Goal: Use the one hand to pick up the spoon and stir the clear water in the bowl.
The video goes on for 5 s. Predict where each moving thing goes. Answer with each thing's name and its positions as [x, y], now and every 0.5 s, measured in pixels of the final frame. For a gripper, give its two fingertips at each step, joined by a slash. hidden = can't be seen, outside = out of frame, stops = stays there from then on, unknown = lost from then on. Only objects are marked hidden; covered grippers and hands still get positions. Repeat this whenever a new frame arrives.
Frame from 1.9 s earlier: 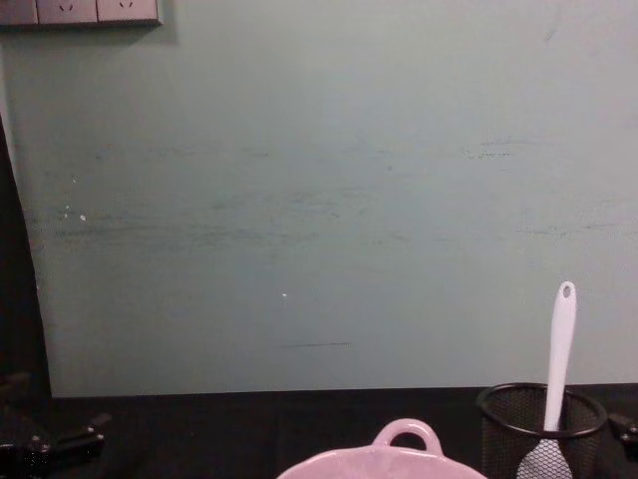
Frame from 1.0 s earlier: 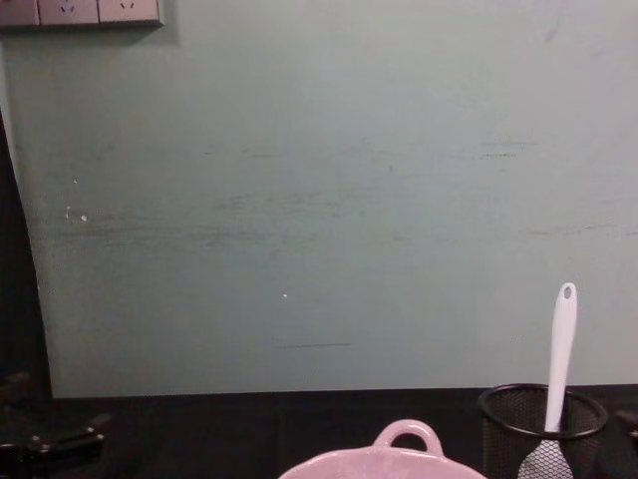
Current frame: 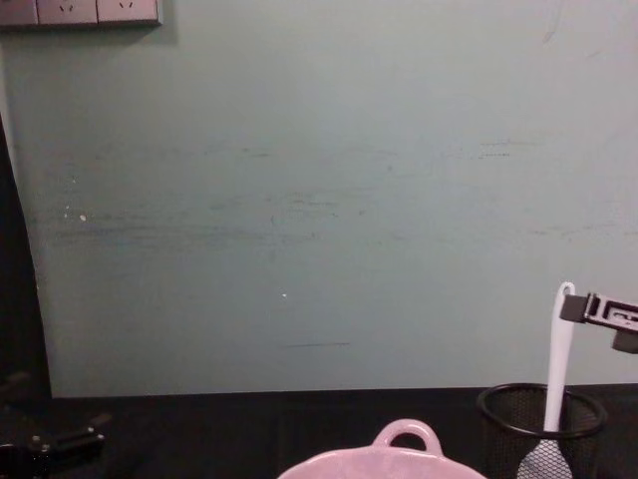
white silicone spatula: [553, 399] [553, 399] [553, 399] [552, 398] [544, 387] [539, 337] [536, 252] [535, 219] [494, 255] [425, 312] [357, 370]
robot's right gripper: [568, 308]/[621, 335] [542, 287]/[580, 332] [539, 280]/[570, 319] [540, 284]/[557, 305] [550, 283]/[554, 288] [533, 210]/[538, 212] [525, 92]/[531, 93] [526, 91]/[532, 92] [525, 92]/[531, 93] [370, 150]/[376, 150] [334, 252]/[341, 250]

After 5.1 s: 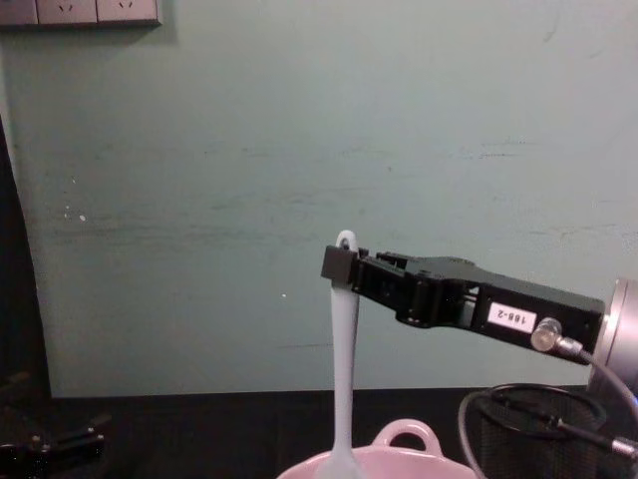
white silicone spatula: [343, 381] [359, 385] [395, 389] [379, 391] [319, 393] [406, 378] [391, 399] [334, 403] [363, 387] [406, 381] [378, 388]
robot's right gripper: [330, 260]/[337, 258] [320, 284]/[327, 283] [395, 259]/[402, 258] [347, 285]/[355, 283] [303, 284]/[311, 282] [386, 271]/[392, 270] [371, 284]/[378, 282] [301, 290]/[309, 288] [353, 275]/[360, 274] [413, 274]/[420, 272] [338, 296]/[345, 294]

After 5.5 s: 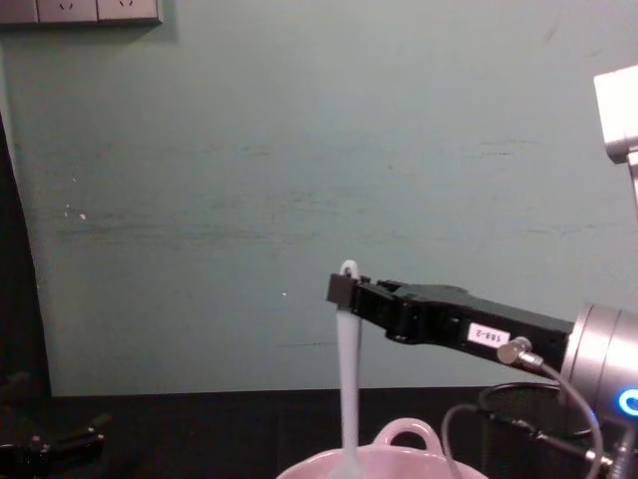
white silicone spatula: [349, 395] [423, 388] [402, 403] [353, 405] [379, 386] [414, 384] [403, 389] [359, 392] [400, 385] [386, 405] [363, 405]
robot's right gripper: [335, 285]/[343, 284] [422, 271]/[429, 270] [389, 292]/[396, 290] [304, 290]/[312, 288] [341, 271]/[348, 270] [415, 265]/[422, 264] [366, 293]/[373, 291] [315, 289]/[323, 287] [384, 275]/[391, 273] [399, 283]/[406, 281] [320, 290]/[328, 288]

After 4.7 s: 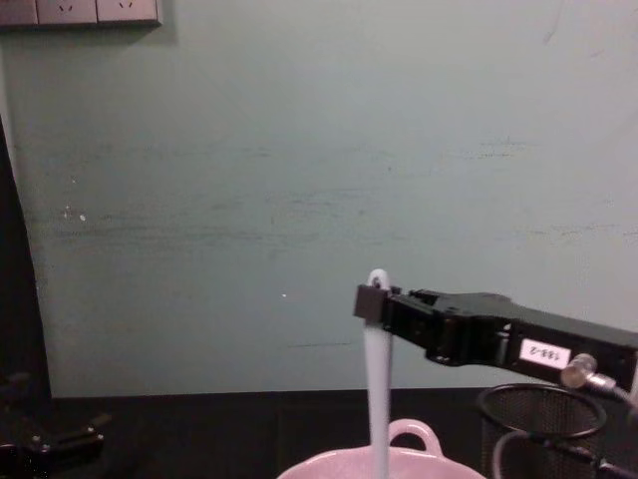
white silicone spatula: [380, 413] [351, 400] [345, 399] [352, 408] [358, 400] [385, 332] [459, 241] [513, 267] [543, 329] [557, 362] [565, 379]
robot's right gripper: [364, 298]/[371, 296] [312, 286]/[320, 284] [366, 277]/[373, 275] [389, 289]/[396, 287] [328, 289]/[336, 286] [356, 209]/[363, 207] [442, 103]/[449, 102] [495, 153]/[503, 151] [540, 209]/[547, 209] [575, 238]/[582, 241] [569, 265]/[575, 268]

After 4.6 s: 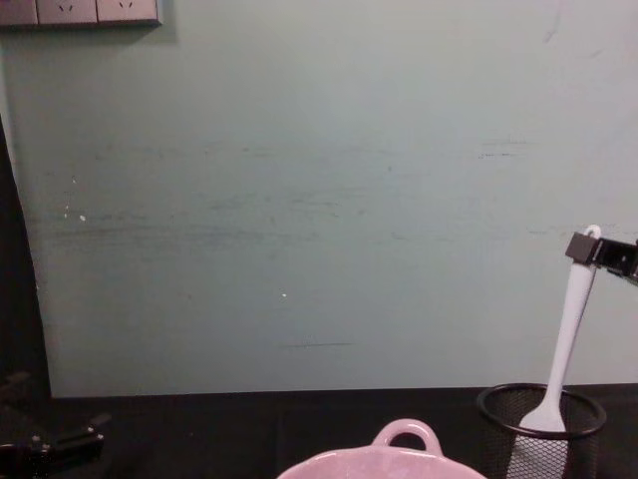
white silicone spatula: [559, 368] [566, 382] [573, 396] [579, 409] stops
robot's right gripper: [576, 244]/[582, 247] [567, 269]/[573, 273] [574, 286]/[581, 290] [588, 287]/[615, 304] [631, 307]/outside outside outside outside outside stops

